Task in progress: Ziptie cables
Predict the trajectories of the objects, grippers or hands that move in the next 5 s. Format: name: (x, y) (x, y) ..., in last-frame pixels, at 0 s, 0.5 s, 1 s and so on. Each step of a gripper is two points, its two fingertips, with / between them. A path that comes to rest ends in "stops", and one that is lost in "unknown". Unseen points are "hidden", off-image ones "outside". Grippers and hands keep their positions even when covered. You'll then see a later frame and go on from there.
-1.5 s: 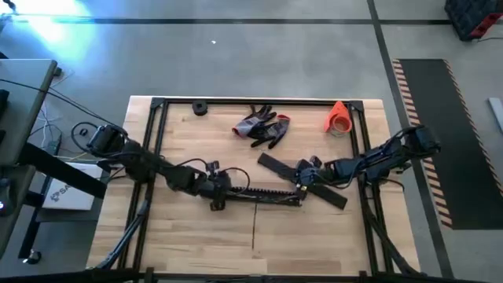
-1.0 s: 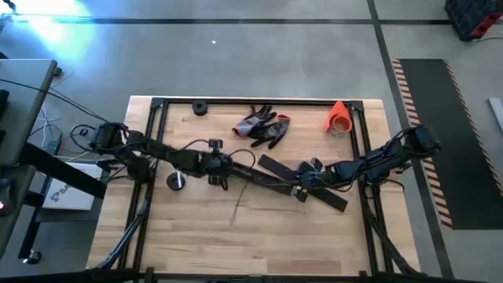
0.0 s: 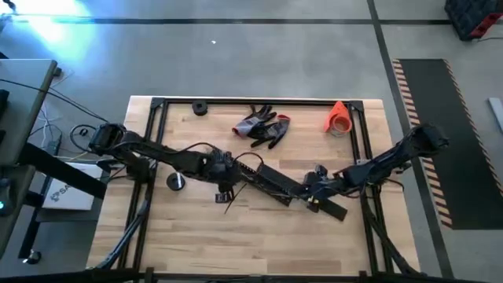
flat black duct cover: (302, 192) (302, 186) (302, 180) (301, 180) (301, 181) (301, 179) (302, 177) (305, 176) (308, 174) (310, 173) (313, 177)
left gripper: (237, 178)/(244, 165) (235, 179)/(242, 167) (234, 181)/(241, 168) (234, 182)/(240, 168) (234, 182)/(240, 168) (235, 182)/(241, 168) (238, 183)/(245, 170) (255, 191)/(262, 179) (271, 200)/(280, 187) (283, 204)/(292, 191) (279, 202)/(287, 189)
right gripper: (306, 201)/(314, 189) (308, 198)/(316, 185) (309, 196)/(319, 181) (310, 194)/(319, 181) (310, 194)/(318, 182) (308, 192)/(316, 180) (308, 189)/(315, 179) (313, 190)/(320, 179) (318, 190)/(326, 180) stops

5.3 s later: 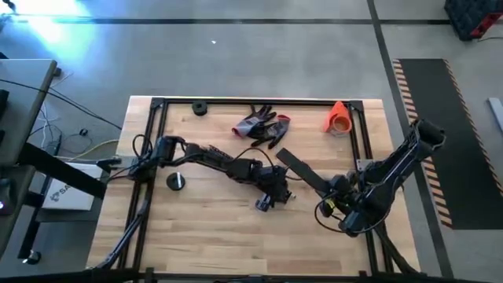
black slotted cable duct with zip-tied cables: (249, 175) (233, 170) (232, 167) (238, 167) (237, 165) (230, 164) (225, 169) (222, 171) stops
flat black duct cover: (317, 182) (315, 193) (314, 193) (314, 191) (320, 185) (324, 191) (316, 210) (314, 218) (312, 213) (308, 213) (305, 215)
left gripper: (277, 200)/(284, 189) (265, 197)/(271, 185) (264, 195)/(270, 182) (269, 193)/(274, 178) (269, 190)/(274, 177) (261, 189)/(267, 176) (256, 193)/(262, 181) (255, 195)/(260, 183) (252, 196)/(258, 184) stops
right gripper: (321, 194)/(329, 184) (323, 205)/(331, 195) (322, 206)/(330, 196) (322, 204)/(330, 194) (327, 198)/(335, 188) (329, 202)/(337, 192) (323, 220)/(329, 209) (320, 227)/(325, 215) (320, 223)/(325, 211) (318, 224)/(323, 212) (315, 227)/(321, 215)

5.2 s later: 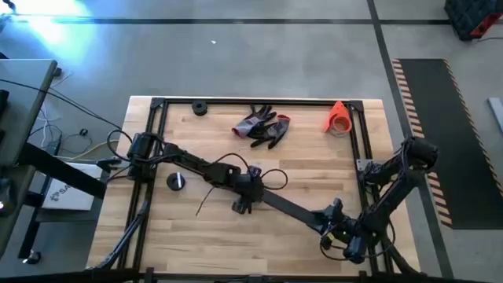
flat black duct cover: (304, 215) (302, 215) (302, 215) (307, 214) (318, 209) stops
right gripper: (314, 227)/(320, 215) (310, 226)/(316, 215) (310, 225)/(316, 214) (313, 223)/(320, 213) (314, 217)/(325, 210) (313, 214)/(325, 207) stops

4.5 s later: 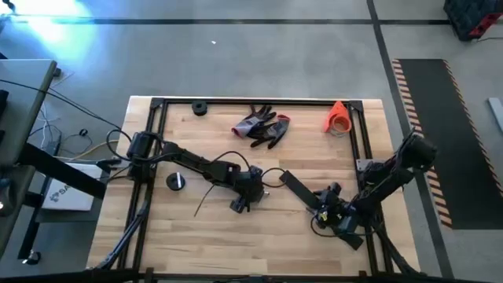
flat black duct cover: (321, 209) (321, 211) (320, 212) (320, 214) (320, 214) (320, 215) (319, 215) (319, 216) (318, 217) (314, 217) (307, 215)
right gripper: (316, 212)/(325, 203) (315, 214)/(324, 204) (315, 216)/(323, 205) (314, 218)/(321, 207) (314, 218)/(321, 207) (315, 219)/(322, 208) (315, 220)/(322, 209) (315, 220)/(322, 209) (315, 222)/(322, 211) (311, 222)/(318, 211) (304, 220)/(310, 209)

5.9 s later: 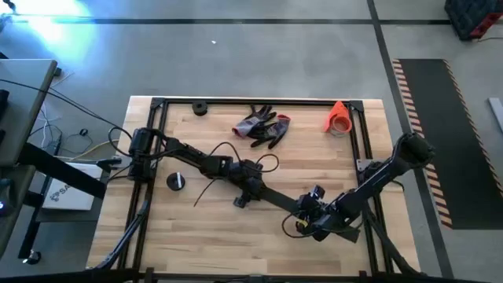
black slotted cable duct with zip-tied cables: (223, 169) (223, 170) (222, 170) (223, 171) (224, 173) (225, 175) (228, 176) (228, 178) stops
flat black duct cover: (308, 214) (308, 214) (306, 214) (304, 214) (302, 213) (300, 212) (301, 210) (300, 209) stops
right gripper: (299, 216)/(306, 205) (299, 216)/(306, 205) (299, 217)/(305, 206) (298, 217)/(304, 206) (296, 217)/(302, 205) (295, 216)/(300, 205) (293, 212)/(299, 201) stops

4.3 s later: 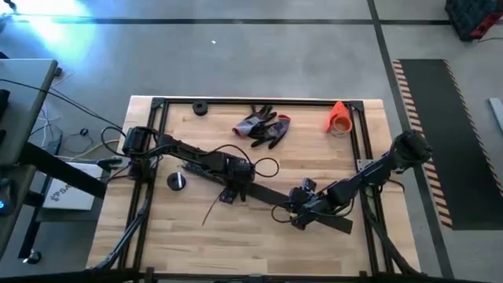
black slotted cable duct with zip-tied cables: (227, 181) (227, 181) (227, 181) (229, 181) (229, 181) (228, 183) (222, 177) (218, 173) (218, 174) (213, 175) (211, 175)
flat black duct cover: (299, 208) (299, 206) (299, 205) (299, 207) (298, 205) (297, 204) (290, 205) stops
right gripper: (292, 211)/(298, 200) (292, 210)/(297, 199) (292, 209)/(297, 198) (292, 210)/(297, 199) (292, 209)/(296, 198) (290, 208)/(294, 196) (287, 210)/(293, 199) (294, 213)/(300, 200) (314, 218)/(319, 207) (320, 219)/(324, 209) (315, 217)/(319, 207)

